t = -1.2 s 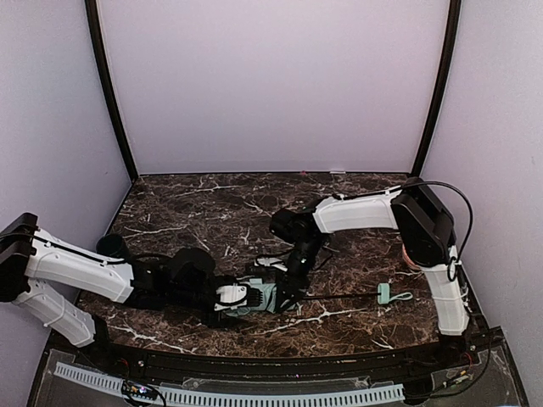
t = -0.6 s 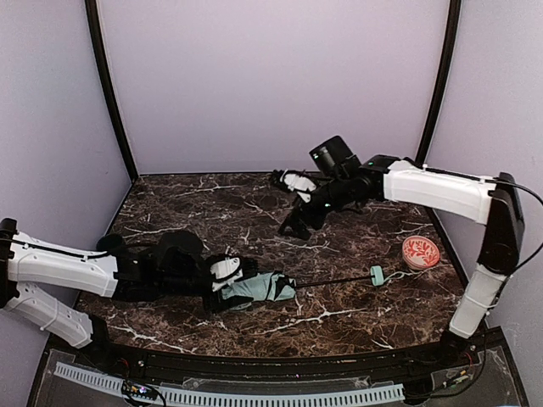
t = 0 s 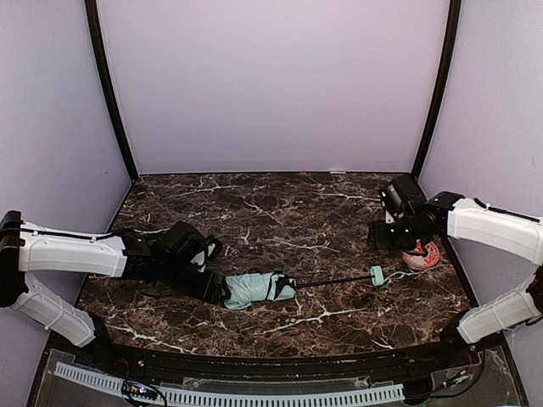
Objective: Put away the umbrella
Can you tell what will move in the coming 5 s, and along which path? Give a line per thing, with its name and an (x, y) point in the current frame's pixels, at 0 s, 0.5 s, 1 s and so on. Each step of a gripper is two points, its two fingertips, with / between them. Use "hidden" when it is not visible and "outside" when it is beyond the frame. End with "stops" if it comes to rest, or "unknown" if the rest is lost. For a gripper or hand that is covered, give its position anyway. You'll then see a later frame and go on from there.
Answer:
mint green folding umbrella: (294, 286) (294, 286) (301, 285) (303, 276) (299, 274) (296, 273) (297, 270) (300, 259) (302, 248) stops
robot's left gripper: (209, 289)/(230, 295) (223, 294)/(242, 298) (236, 297)/(250, 301) (270, 290)/(279, 294) (263, 284)/(273, 291) (238, 241)/(256, 256) (219, 240)/(238, 254) (211, 238)/(230, 253) (205, 239)/(226, 253) stops
robot's right gripper: (368, 240)/(392, 241) (372, 269)/(388, 270) (369, 270)/(379, 271) (323, 268)/(332, 269) (323, 260)/(345, 261) (275, 259)/(294, 232) (286, 287)/(294, 264) (294, 248)/(317, 246) (282, 227)/(305, 234) (304, 218)/(326, 220) (321, 231)/(338, 231)

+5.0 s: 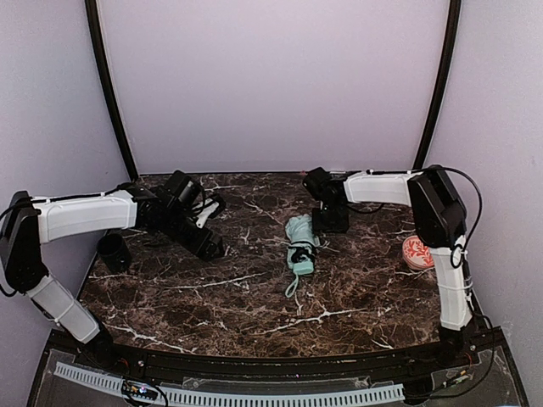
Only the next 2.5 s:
robot's left gripper: (201, 240)/(223, 254) (195, 237)/(217, 250) (129, 205)/(159, 206) (117, 219)/(147, 219) (122, 219)/(152, 221) (123, 218)/(152, 220)
robot's right gripper: (320, 231)/(336, 231) (327, 218)/(352, 219) (430, 185)/(458, 199) (440, 217)/(467, 231) (420, 212)/(448, 218) (411, 210)/(439, 212)

